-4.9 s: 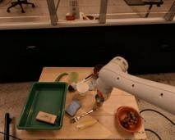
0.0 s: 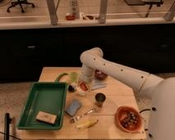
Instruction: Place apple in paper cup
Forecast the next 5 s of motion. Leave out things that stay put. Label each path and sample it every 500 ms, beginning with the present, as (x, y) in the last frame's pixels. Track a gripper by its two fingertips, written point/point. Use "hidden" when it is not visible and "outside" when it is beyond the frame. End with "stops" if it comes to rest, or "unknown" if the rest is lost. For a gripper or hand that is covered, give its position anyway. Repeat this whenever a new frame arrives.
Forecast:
red apple piece: (84, 86) (84, 86) (82, 85) (81, 84) (81, 83) (81, 84) (82, 86) (83, 88) stops
robot's right gripper: (83, 88)/(82, 88) (83, 88)/(82, 87) (81, 87)/(80, 86) (80, 86)/(79, 86) (84, 88)/(76, 84) (89, 89)/(72, 82) stops

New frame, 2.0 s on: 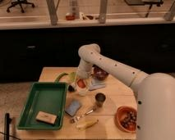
red apple piece: (81, 83) (81, 84) (82, 86) (83, 88) stops
robot's right gripper: (84, 88)/(76, 84) (89, 89)/(72, 82) stops

